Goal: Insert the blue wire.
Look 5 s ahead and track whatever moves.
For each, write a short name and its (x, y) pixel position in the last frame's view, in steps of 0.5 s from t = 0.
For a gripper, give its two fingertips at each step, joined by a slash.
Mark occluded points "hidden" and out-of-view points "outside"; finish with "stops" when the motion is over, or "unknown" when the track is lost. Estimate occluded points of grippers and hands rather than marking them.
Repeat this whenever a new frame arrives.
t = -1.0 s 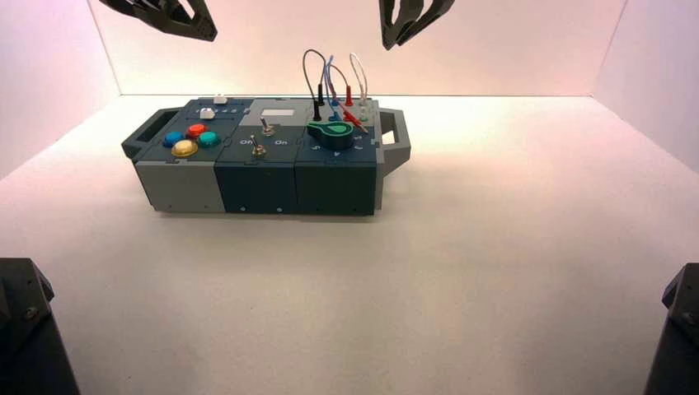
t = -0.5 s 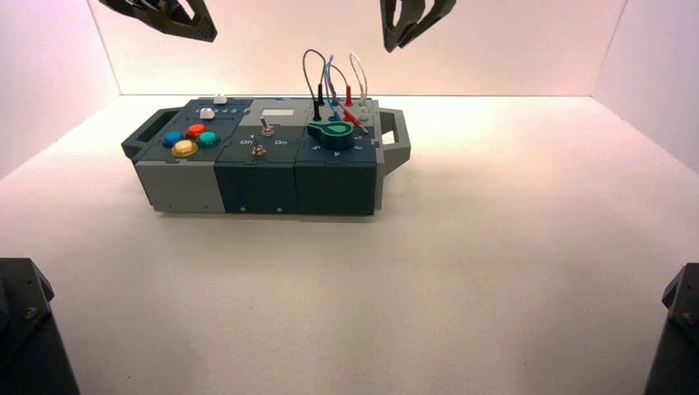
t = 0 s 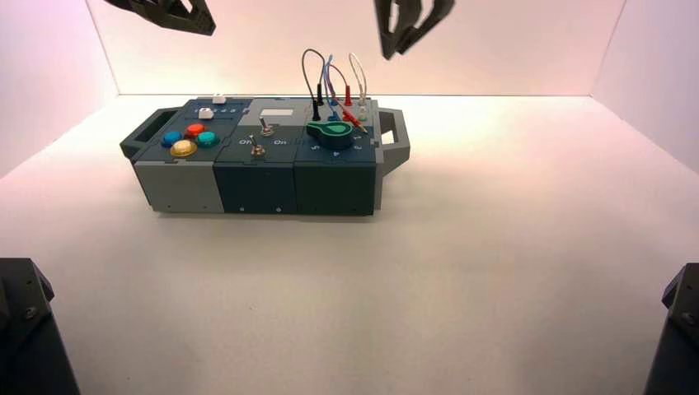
robot's right gripper: (377, 46)/(412, 37) (311, 49)/(348, 41) (307, 73)/(345, 65) (305, 90)/(344, 80) (310, 101)/(348, 89) (310, 107)/(348, 95) (307, 113)/(345, 101) (308, 119)/(345, 106) (331, 110)/(331, 110) (324, 94)/(324, 94) (323, 85)/(323, 85)

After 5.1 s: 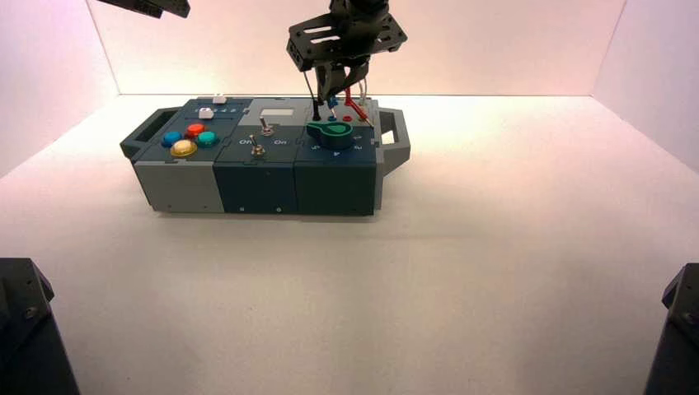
robot's right gripper: (323, 86)/(323, 86) (327, 83)/(327, 83) (325, 79)/(325, 79) (323, 86)/(323, 86) (325, 90)/(325, 90) (333, 97)/(333, 97) (333, 104)/(333, 104) (328, 112)/(340, 109) (321, 119)/(356, 109) (333, 101)/(370, 90) (350, 65)/(394, 54)

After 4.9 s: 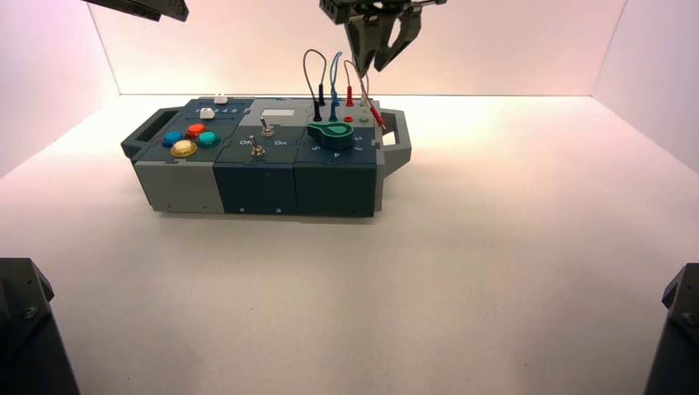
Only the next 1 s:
robot's right gripper: (346, 65)/(387, 56) (365, 49)/(416, 38) (382, 28)/(436, 18)

